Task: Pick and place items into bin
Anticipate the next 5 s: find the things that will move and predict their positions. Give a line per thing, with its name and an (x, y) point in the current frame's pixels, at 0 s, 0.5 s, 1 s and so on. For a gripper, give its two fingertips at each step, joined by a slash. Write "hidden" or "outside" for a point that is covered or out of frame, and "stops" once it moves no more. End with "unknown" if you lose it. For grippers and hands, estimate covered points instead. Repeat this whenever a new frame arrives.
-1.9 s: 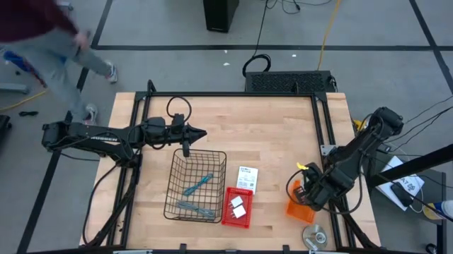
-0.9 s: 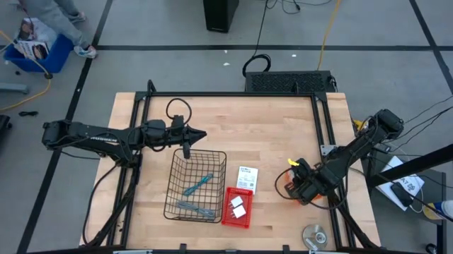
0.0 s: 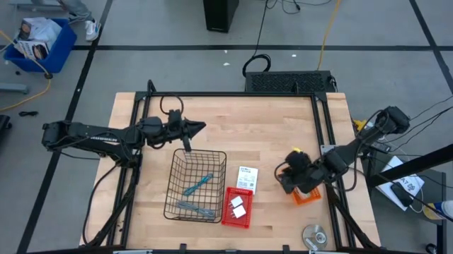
white flat box: (247, 180) (247, 180) (247, 180) (245, 168) (244, 156) (243, 147) (243, 143) (243, 139) stops
robot's left gripper: (206, 123)/(206, 124) (207, 128)/(207, 129) (207, 131)/(208, 132) (207, 131)/(208, 132) (207, 130)/(207, 131) (206, 130)/(206, 131) (202, 118)/(202, 118) (209, 113)/(209, 113) (220, 121)/(221, 121) (229, 129)/(229, 130) (235, 131)/(235, 132)
robot's right gripper: (278, 176)/(282, 171) (257, 175)/(257, 174) (252, 177)/(252, 177) (252, 176)/(252, 176) (252, 159)/(252, 159) (251, 139)/(251, 139) (244, 130)/(244, 130) (245, 138)/(246, 135) (250, 138)/(254, 135) (245, 138)/(249, 137) (246, 138)/(250, 137)

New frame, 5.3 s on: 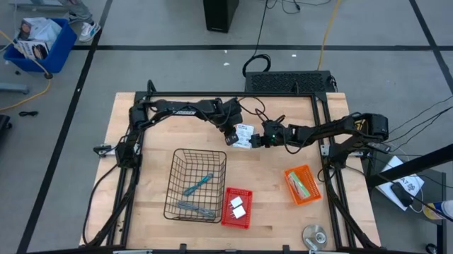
robot's right gripper: (249, 140)/(253, 140) (250, 138)/(255, 138) (240, 133)/(243, 133) (236, 133)/(238, 133) (235, 136)/(236, 137) (235, 140)/(235, 140) (234, 140)/(235, 140) (233, 141)/(234, 141) (247, 136)/(249, 136) (254, 136)/(256, 136) (241, 136)/(242, 136)

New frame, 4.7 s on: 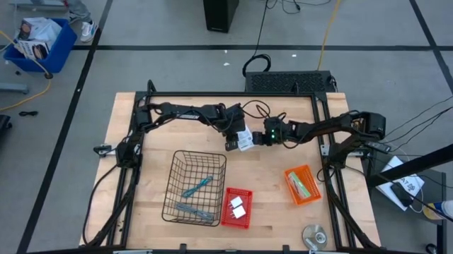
robot's right gripper: (252, 141)/(255, 141) (245, 136)/(246, 136) (256, 141)/(257, 141) (241, 146)/(242, 146) (237, 140)/(238, 140) (248, 145)/(250, 144) (247, 148)/(249, 148) (240, 141)/(242, 141) stops

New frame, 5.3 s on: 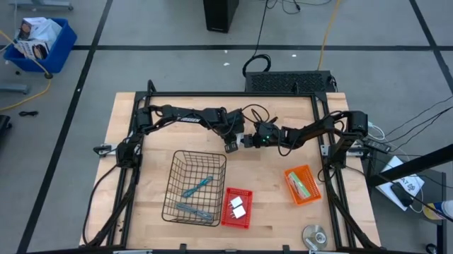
robot's left gripper: (232, 140)/(232, 142) (224, 134)/(224, 135) (224, 128)/(225, 129) (223, 115)/(223, 116) (202, 110)/(202, 112) (195, 115)/(196, 116) (189, 125)/(189, 127) (188, 130)/(188, 132) stops
robot's right gripper: (240, 140)/(242, 140) (240, 140)/(242, 140) (242, 141)/(243, 141) (243, 145)/(245, 144) (245, 146)/(246, 146) (244, 126)/(244, 125) (241, 127)/(241, 127) (240, 122)/(247, 120) (230, 126)/(238, 125) (236, 127)/(246, 127) (233, 132)/(243, 131)

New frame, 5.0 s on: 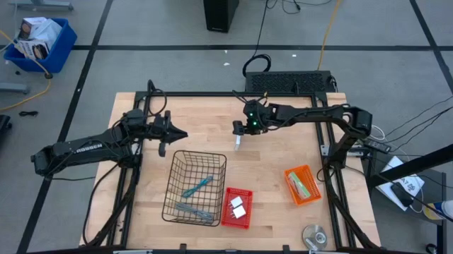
white flat box: (239, 135) (237, 136) (236, 137) (259, 142) (289, 149) (298, 160) (301, 172) (304, 184) stops
robot's right gripper: (233, 132)/(243, 131) (233, 135)/(242, 135) (236, 134)/(237, 134) (246, 133)/(247, 133) (289, 147)/(290, 146) (305, 163)/(306, 162) (311, 176)/(312, 175) (307, 178)/(310, 177) (302, 179)/(310, 173) (295, 172)/(301, 165) (269, 174)/(267, 163)

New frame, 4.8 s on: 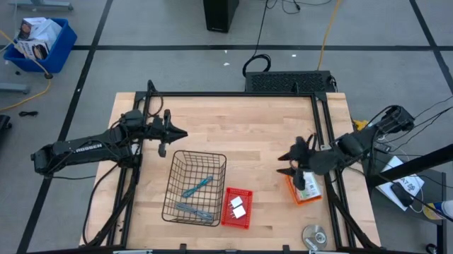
robot's left gripper: (188, 133)/(188, 134) (186, 153)/(185, 154) (178, 141)/(177, 143) (176, 146)/(175, 147) stops
robot's right gripper: (278, 170)/(279, 160) (276, 167)/(273, 157) (298, 158)/(294, 148) (292, 155)/(290, 145) (285, 156)/(283, 146) stops

